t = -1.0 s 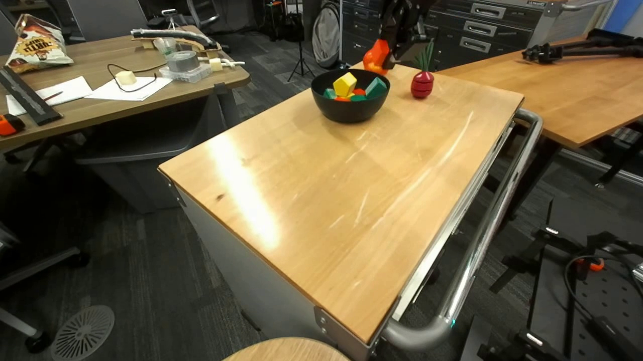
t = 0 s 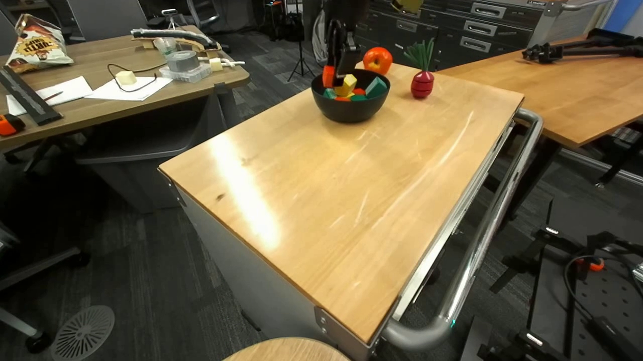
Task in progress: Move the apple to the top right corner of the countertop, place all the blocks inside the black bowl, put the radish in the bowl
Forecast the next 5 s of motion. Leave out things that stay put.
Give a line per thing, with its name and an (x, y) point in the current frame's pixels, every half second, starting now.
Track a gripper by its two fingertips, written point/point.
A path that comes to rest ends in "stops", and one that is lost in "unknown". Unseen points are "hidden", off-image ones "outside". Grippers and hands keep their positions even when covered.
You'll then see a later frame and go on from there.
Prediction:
orange block: (329, 77) (327, 97) stops
red toy radish with green leaves: (422, 76) (422, 76) (422, 76) (422, 76) (422, 76) (423, 76) (426, 76) (424, 69) (401, 26) (376, 24) (359, 59)
gripper: (331, 72)/(337, 86) (370, 30)/(381, 56) (418, 40)/(422, 65) (424, 44)/(425, 69) (421, 42)/(416, 61) (412, 49)/(409, 62) (434, 66)/(432, 71) (438, 67)/(437, 67) (422, 8)/(422, 9) outside/(385, 1) (361, 52)/(362, 52)

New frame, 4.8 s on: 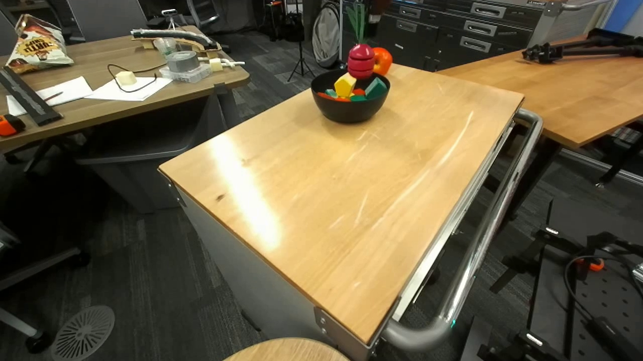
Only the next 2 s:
red toy radish with green leaves: (360, 50) (359, 72) (359, 85) stops
gripper: (368, 39)/(369, 39) (359, 56)/(360, 56) (389, 4)/(402, 15) outside/(443, 0) outside/(442, 1)

